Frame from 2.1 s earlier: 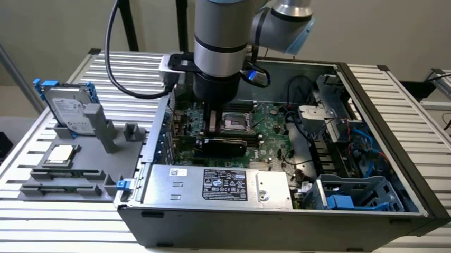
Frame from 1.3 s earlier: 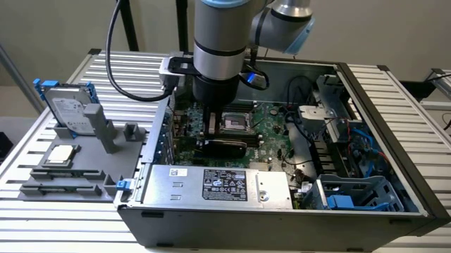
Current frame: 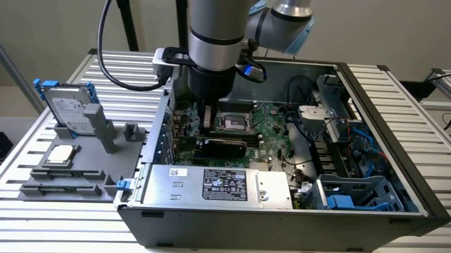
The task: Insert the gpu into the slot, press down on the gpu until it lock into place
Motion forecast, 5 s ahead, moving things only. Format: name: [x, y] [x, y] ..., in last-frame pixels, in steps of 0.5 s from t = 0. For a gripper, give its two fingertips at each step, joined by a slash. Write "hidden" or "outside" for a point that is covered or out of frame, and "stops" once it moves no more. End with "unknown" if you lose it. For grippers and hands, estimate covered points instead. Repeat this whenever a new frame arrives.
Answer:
gripper: [205, 131]/[205, 131] [201, 131]/[201, 132] [198, 132]/[198, 132] [195, 132]/[195, 133] [191, 133]/[191, 133] [188, 133]/[188, 134] [186, 133]/[186, 133] [184, 130]/[184, 130] [180, 130]/[180, 130] stops

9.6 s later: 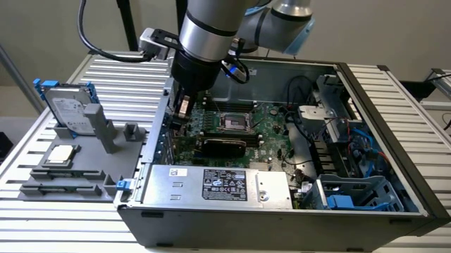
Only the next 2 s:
gripper: [175, 126]/[175, 127] [177, 123]/[177, 123] [185, 124]/[185, 124] [193, 125]/[193, 125] [202, 126]/[202, 126]

